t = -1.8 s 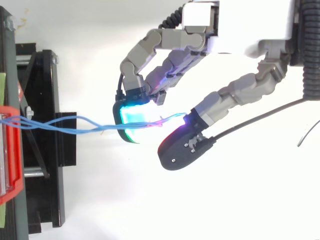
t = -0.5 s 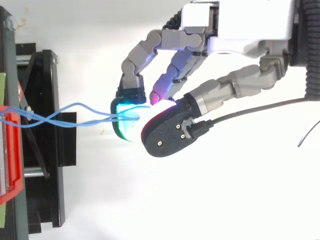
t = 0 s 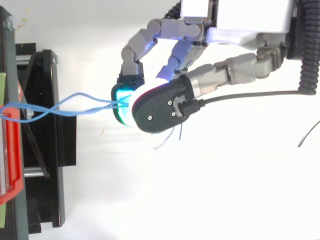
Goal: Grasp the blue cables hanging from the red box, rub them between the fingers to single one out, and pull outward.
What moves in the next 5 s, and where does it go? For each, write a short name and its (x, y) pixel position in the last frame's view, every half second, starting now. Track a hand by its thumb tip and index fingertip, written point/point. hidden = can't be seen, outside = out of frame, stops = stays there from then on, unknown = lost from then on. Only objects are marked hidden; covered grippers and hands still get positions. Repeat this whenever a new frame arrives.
blue cable bundle: (78, 110) (70, 107) (80, 110) (81, 110) (79, 108) (78, 108) (78, 109) (82, 113) (83, 112) (81, 107) (84, 105)
robot hand: (134, 115)/(128, 122) (126, 107)/(120, 114) (139, 125)/(126, 108) (140, 121)/(126, 108) (134, 111)/(125, 104) (128, 101)/(125, 102) (122, 90)/(124, 102) (136, 123)/(126, 106) (140, 125)/(126, 108) (128, 106)/(127, 105) (139, 122)/(131, 104)

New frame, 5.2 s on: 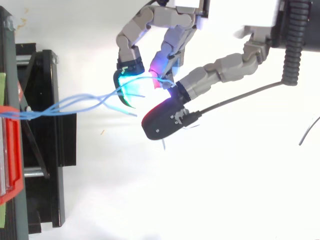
blue cable bundle: (85, 105) (85, 105) (86, 104) (86, 105) (87, 105) (87, 105) (87, 104) (87, 101) (86, 99) (86, 90) (86, 91)
robot hand: (143, 129)/(133, 103) (137, 110)/(130, 97) (149, 121)/(130, 95) (149, 121)/(133, 95) (149, 121)/(136, 94) (149, 121)/(138, 94) (156, 124)/(137, 96) (146, 118)/(134, 94) (139, 109)/(134, 88) (137, 96)/(134, 76) (135, 93)/(131, 75)

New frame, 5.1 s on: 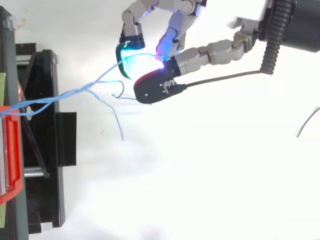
blue cable bundle: (86, 91) (92, 92) (97, 99) (96, 101) (94, 103) (94, 100) (94, 100) (90, 103) (83, 107) stops
robot hand: (134, 92)/(130, 76) (149, 91)/(148, 83) (150, 90)/(149, 89) (144, 85)/(145, 88) (138, 79)/(142, 86) (139, 87)/(143, 86) (140, 88)/(143, 86) (133, 89)/(134, 85) (127, 93)/(127, 89) stops

